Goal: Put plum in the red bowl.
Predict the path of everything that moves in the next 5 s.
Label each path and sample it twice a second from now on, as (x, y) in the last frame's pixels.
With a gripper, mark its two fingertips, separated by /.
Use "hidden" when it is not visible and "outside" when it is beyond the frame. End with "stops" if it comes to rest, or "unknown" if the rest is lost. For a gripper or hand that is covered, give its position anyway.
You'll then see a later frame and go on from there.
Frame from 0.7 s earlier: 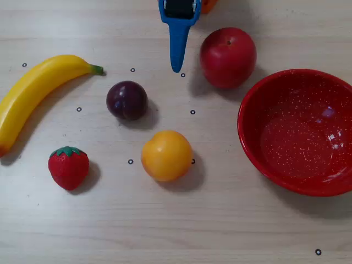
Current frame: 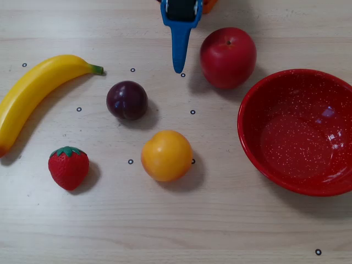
dark purple plum: (127, 101) (127, 101) (127, 101) (127, 101) (127, 101) (127, 101) (127, 101) (127, 101) (127, 101) (127, 101) (138, 84)
blue robot gripper: (178, 72)/(179, 68) (163, 66)/(165, 62) (134, 84)/(138, 72) (116, 105)/(120, 83) (117, 123)/(122, 88) (119, 139)/(123, 92) (120, 143)/(125, 91) (123, 142)/(126, 91) (124, 139)/(126, 91) (125, 136)/(127, 91) (136, 120)/(138, 76)

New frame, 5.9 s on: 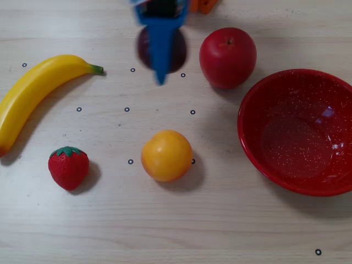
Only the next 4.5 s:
dark purple plum: (162, 48) (305, 39) (321, 83) (309, 111) (297, 131) (285, 151) (281, 153) (279, 151) (280, 150) (292, 159)
blue robot gripper: (161, 84)/(163, 42) (320, 66)/(285, 45) (351, 109)/(298, 85) (314, 102)/(271, 80) (266, 79)/(242, 61) (219, 56)/(213, 42) (199, 62)/(198, 52) (187, 75)/(187, 69) (184, 75)/(185, 70) (185, 73)/(185, 68)

